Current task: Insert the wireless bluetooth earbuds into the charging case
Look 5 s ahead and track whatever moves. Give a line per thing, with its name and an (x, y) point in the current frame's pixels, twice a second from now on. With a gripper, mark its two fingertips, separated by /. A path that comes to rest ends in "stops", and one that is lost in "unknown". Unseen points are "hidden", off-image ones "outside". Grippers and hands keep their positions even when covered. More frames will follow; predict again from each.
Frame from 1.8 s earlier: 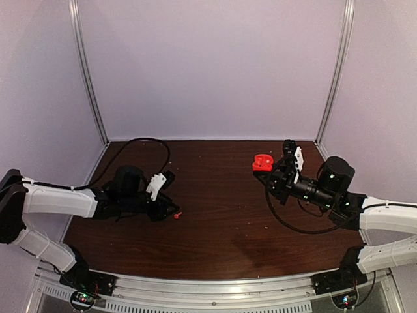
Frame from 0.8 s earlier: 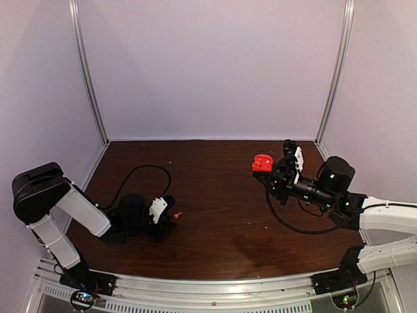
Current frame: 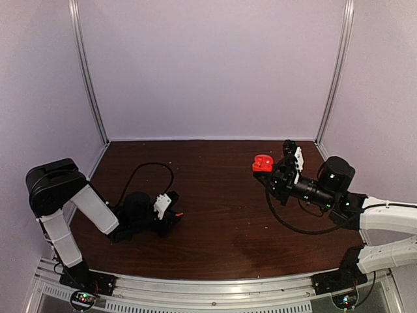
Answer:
red earbud: (179, 215) (179, 214) (186, 201) (195, 191) (210, 195) (218, 199) (225, 205) (224, 204) (217, 198) (206, 208) (205, 233)
red charging case: (263, 164) (264, 164) (257, 176) (250, 188) (241, 197) (232, 202) (229, 205) (229, 204) (235, 192) (250, 173) (256, 169)
robot's left gripper: (175, 213)/(179, 218) (177, 213)/(179, 216) (183, 204)/(186, 207) (195, 191)/(196, 196) (210, 193)/(210, 199) (217, 198)/(217, 203) (223, 202)/(223, 208) (222, 203)/(222, 208) (214, 187)/(215, 192) (199, 213)/(200, 218) (204, 232)/(206, 236)
robot's right gripper: (255, 173)/(257, 168) (256, 172)/(258, 168) (252, 179)/(254, 174) (245, 199)/(246, 193) (236, 207)/(237, 200) (229, 211)/(230, 204) (226, 216)/(227, 209) (225, 214)/(226, 208) (235, 202)/(238, 196) (247, 177)/(251, 172) (249, 179)/(252, 174)

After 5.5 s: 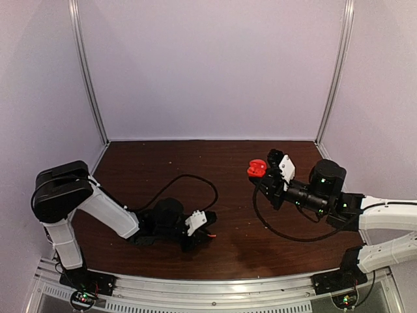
red earbud: (211, 236) (210, 237) (210, 237) (210, 237) (210, 236) (209, 229) (210, 207) hidden hidden hidden hidden
red charging case: (257, 168) (258, 169) (259, 171) (260, 168) (261, 168) (259, 171) (247, 187) (236, 210) (230, 216) (226, 219) (223, 221)
robot's left gripper: (210, 234)/(211, 239) (208, 232)/(212, 242) (203, 233)/(207, 242) (204, 233)/(207, 241) (208, 233)/(210, 239) (207, 229)/(208, 233) (207, 203)/(209, 209) (203, 198)/(203, 205) (208, 206)/(206, 213) (215, 215)/(213, 221) (219, 217)/(216, 224)
robot's right gripper: (250, 178)/(254, 173) (251, 178)/(255, 173) (251, 180)/(254, 175) (253, 177)/(256, 172) (254, 176)/(257, 171) (252, 179)/(255, 174) (241, 197)/(242, 192) (234, 222)/(234, 218) (227, 228)/(226, 224) (224, 233)/(223, 230) (221, 237)/(220, 233)

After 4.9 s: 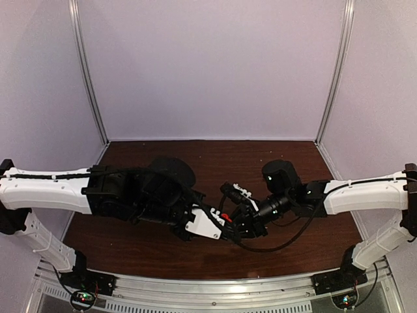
red charging case: (223, 221) (223, 222) (223, 223) (222, 225) (222, 227) (223, 229) (226, 227) (228, 228) (229, 232) (229, 235) (229, 240)
robot's left gripper: (218, 216)/(216, 223) (219, 218)/(217, 225) (219, 221)/(217, 226) (220, 222)/(218, 228) (221, 226)/(219, 231) (223, 229)/(220, 236) (226, 229)/(223, 234) (228, 231)/(225, 237) (226, 236)/(224, 241) (226, 240)/(224, 245) (227, 243)/(225, 248)
robot's right gripper: (222, 237)/(221, 233) (221, 238)/(220, 234) (222, 239)/(221, 235) (221, 240)/(220, 237) (221, 242)/(220, 238) (221, 245)/(220, 241) (225, 243)/(223, 238) (226, 243)/(224, 237) (227, 245)/(225, 239) (226, 251)/(224, 244) (227, 254)/(224, 248)

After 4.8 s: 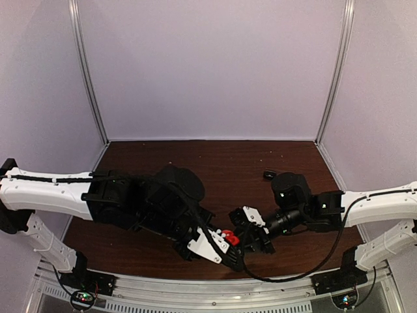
red earbud: hidden hidden hidden hidden hidden hidden hidden (227, 243) (232, 222) (238, 195) (234, 197)
red charging case: (229, 239) (229, 242) (229, 244) (229, 245) (229, 246) (227, 245) (227, 244) (227, 239) (233, 218) (242, 191) (238, 193)
robot's left gripper: (227, 243)/(224, 248) (227, 247)/(225, 251) (227, 249)/(225, 253) (227, 250)/(224, 254) (227, 252)/(224, 256) (231, 252)/(226, 259) (230, 246)/(223, 258) (228, 235)/(219, 253) (218, 190)/(217, 221) (189, 138)/(205, 163) (213, 159)/(222, 186)
robot's right gripper: (227, 253)/(224, 247) (227, 257)/(225, 250) (228, 257)/(225, 251) (228, 257)/(225, 251) (227, 261)/(225, 254) (226, 259)/(223, 253) (225, 259)/(223, 252) (223, 252)/(221, 245) (229, 230)/(227, 224) (238, 202)/(238, 196) (233, 204)/(233, 199)

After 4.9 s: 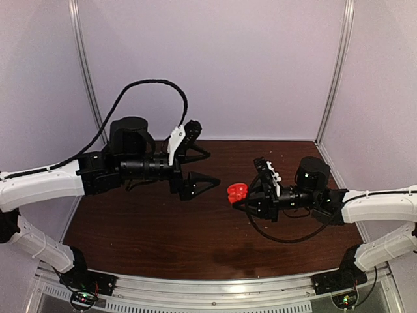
red earbud: (234, 197) hidden hidden hidden hidden hidden hidden hidden hidden hidden (239, 190)
red charging case: (238, 193) (237, 195) (236, 198) (235, 200) (235, 201) (235, 201) (236, 199) (237, 197) (238, 193) (240, 191) (242, 189)
robot's left gripper: (209, 155)/(219, 182) (222, 171)/(227, 196) (228, 179)/(231, 204) (234, 180)/(236, 203) (236, 179)/(239, 200) (236, 181)/(239, 201) (234, 181)/(238, 201) (235, 179)/(240, 198) (236, 178)/(241, 197) (238, 179)/(245, 196) (240, 184)/(246, 207)
robot's right gripper: (233, 204)/(233, 200) (232, 206)/(232, 202) (232, 209)/(231, 204) (231, 213)/(230, 208) (230, 214)/(229, 209) (230, 213)/(229, 208) (231, 212)/(230, 206) (231, 211)/(230, 206) (233, 205)/(233, 200) (234, 205)/(234, 200) (236, 201)/(237, 195)

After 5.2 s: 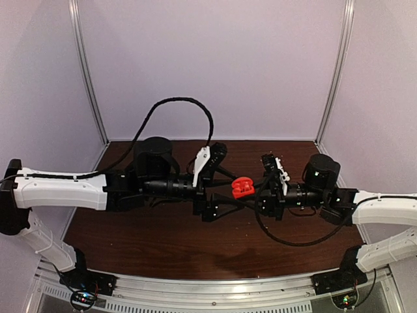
red charging case: (243, 188) (243, 189) (242, 194) (242, 198) (242, 199) (242, 195) (242, 194) (244, 194) (244, 194) (244, 188) (252, 172)
robot's left gripper: (238, 180)/(243, 206) (233, 170)/(235, 190) (246, 184)/(248, 196) (247, 194)/(247, 199) (248, 197)/(248, 203) (237, 165)/(240, 194) (233, 185)/(235, 217) (241, 194)/(241, 225) (239, 191)/(240, 224) (223, 169)/(231, 207) (179, 144)/(201, 162)
robot's right gripper: (237, 199)/(237, 194) (237, 201)/(237, 196) (236, 206)/(236, 200) (236, 209)/(236, 203) (237, 212)/(236, 206) (236, 208)/(236, 202) (236, 207)/(236, 201) (238, 206)/(237, 200) (237, 204)/(236, 199) (237, 196)/(237, 192) (254, 175)/(257, 174)

